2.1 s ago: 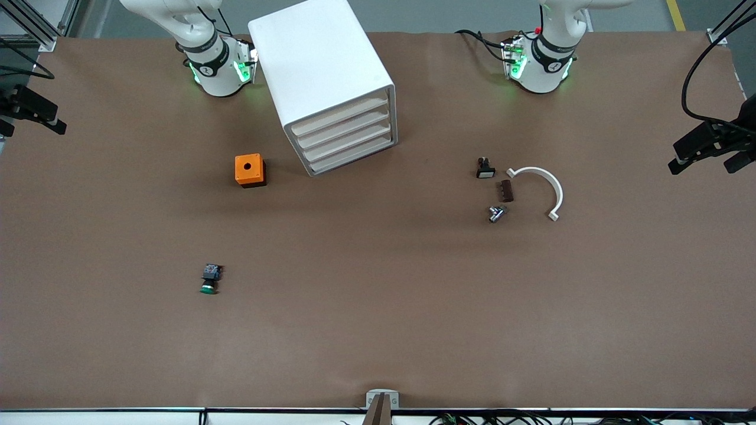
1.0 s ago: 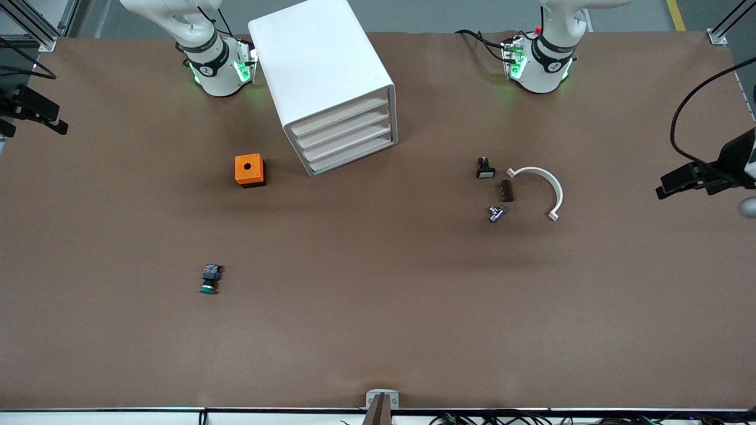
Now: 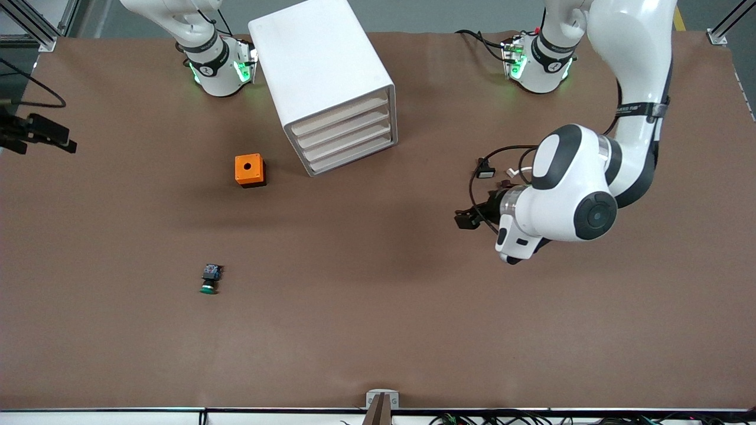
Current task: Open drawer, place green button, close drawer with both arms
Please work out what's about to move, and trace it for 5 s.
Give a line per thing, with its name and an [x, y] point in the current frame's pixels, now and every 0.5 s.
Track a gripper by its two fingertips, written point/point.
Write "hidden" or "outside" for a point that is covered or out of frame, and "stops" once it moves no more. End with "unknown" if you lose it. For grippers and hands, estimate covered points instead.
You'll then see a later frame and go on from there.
white drawer: [337, 130] [337, 130] [337, 130] [337, 130] [337, 130] [337, 130] [337, 130] [337, 130] [337, 130] [339, 133] [346, 142]
robot's left gripper: [458, 214]/[488, 195] [416, 208]/[434, 177] [395, 180]/[403, 151] [392, 167]/[395, 145] [388, 156]/[389, 139] [380, 143]/[381, 132] [372, 133]/[372, 124] [368, 124]/[367, 118] [368, 122]/[368, 120] [373, 130]/[372, 128] [380, 144]/[380, 143]
robot's right gripper: [29, 150]/[74, 149] [38, 178]/[80, 178] [88, 223]/[127, 224] [136, 248]/[170, 251] [173, 263]/[204, 269] [195, 269]/[223, 274] [198, 268]/[227, 274] [202, 271]/[226, 275] [208, 274]/[221, 276] [209, 273]/[221, 276] [223, 261]/[235, 267]

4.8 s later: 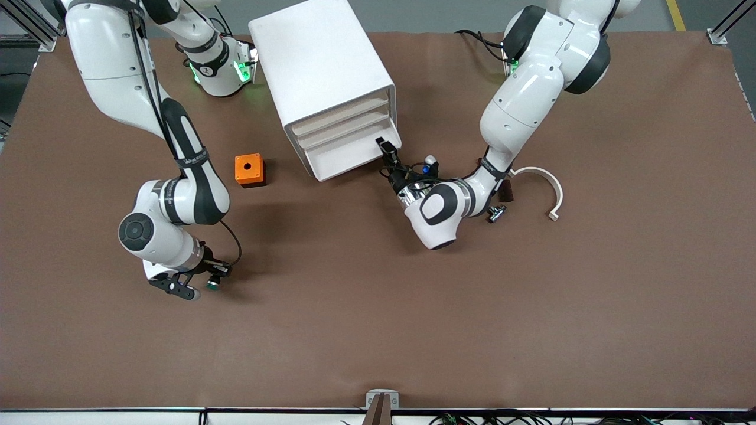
green push button: [215, 277] [239, 254] [282, 222] [318, 196] [347, 178] [361, 165] [367, 164] [373, 164] [378, 165] stops
white drawer: [343, 137] [350, 151] [354, 159] stops
robot's left gripper: [377, 139]/[377, 137] [385, 153]/[385, 152] [388, 166]/[388, 164] [388, 189]/[393, 170] [388, 207]/[404, 179] [396, 220]/[417, 194] [406, 248]/[428, 225] [402, 253]/[428, 234] [394, 245]/[423, 230] stops
robot's right gripper: [217, 268]/[228, 272] [239, 243]/[250, 251] [291, 207]/[301, 217] [324, 182]/[333, 193] [355, 167]/[363, 178] [367, 155]/[373, 166] [375, 153]/[381, 165] [382, 155]/[388, 167] [384, 154]/[390, 166] [380, 144]/[393, 170] [371, 147]/[390, 173]

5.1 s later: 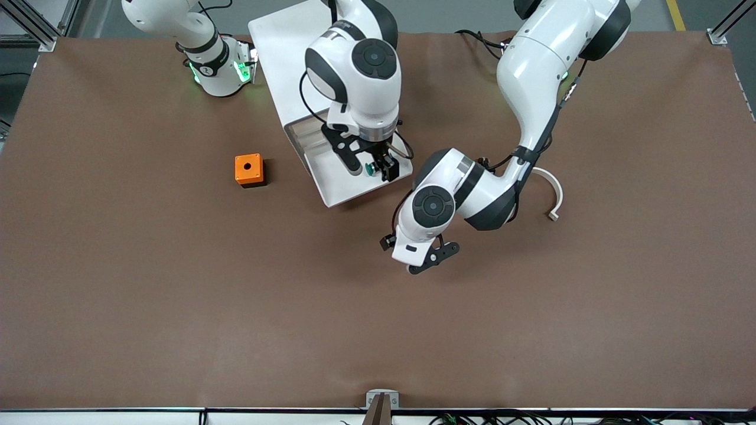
white drawer: [354, 159] [354, 159] [354, 159] [354, 159] [352, 155] [345, 143] [340, 135] [338, 133] stops
robot's left gripper: [391, 242]/[421, 227] [390, 241]/[419, 227] [377, 228]/[407, 215] [363, 212]/[392, 200] [354, 196]/[383, 185] [348, 184]/[376, 173] [339, 169]/[366, 158] [331, 165]/[357, 152] [328, 163]/[353, 149] [329, 163]/[353, 148] [334, 178]/[361, 163]
robot's right gripper: [365, 149]/[386, 176] [306, 154]/[336, 179] [205, 158]/[244, 174] [115, 174]/[159, 180] [63, 180]/[107, 181] [55, 180]/[101, 181] [55, 181]/[101, 182] [53, 182]/[99, 182] [41, 181]/[88, 181] [32, 171]/[79, 171] [19, 157]/[69, 156]

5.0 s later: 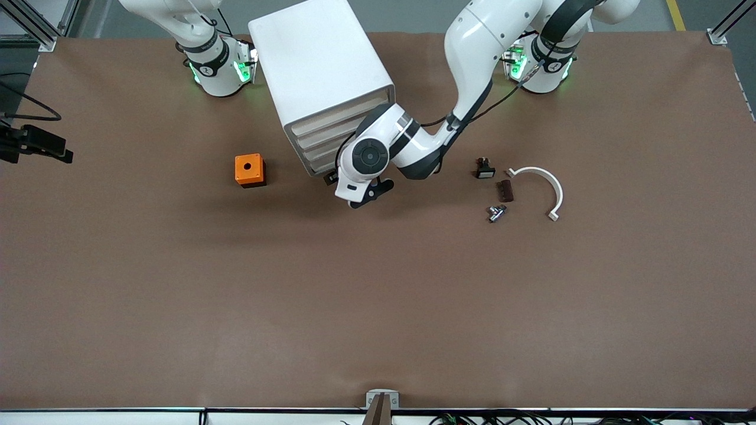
robot's left gripper: [334, 176]/[360, 162] [372, 185]/[404, 168] [473, 180]/[509, 163] [562, 184]/[601, 171] [629, 162]/[672, 158] [637, 153]/[678, 150] [641, 151]/[682, 148] [646, 150]/[692, 149] [663, 148]/[712, 147] [658, 129]/[708, 129] [658, 130]/[707, 128]
robot's right gripper: [20, 158]/[70, 158] [13, 139]/[61, 138] [4, 137]/[54, 137] [0, 139]/[50, 139] [6, 139]/[55, 139] [9, 140]/[58, 139] [11, 138]/[60, 137] [19, 136]/[67, 134] stops

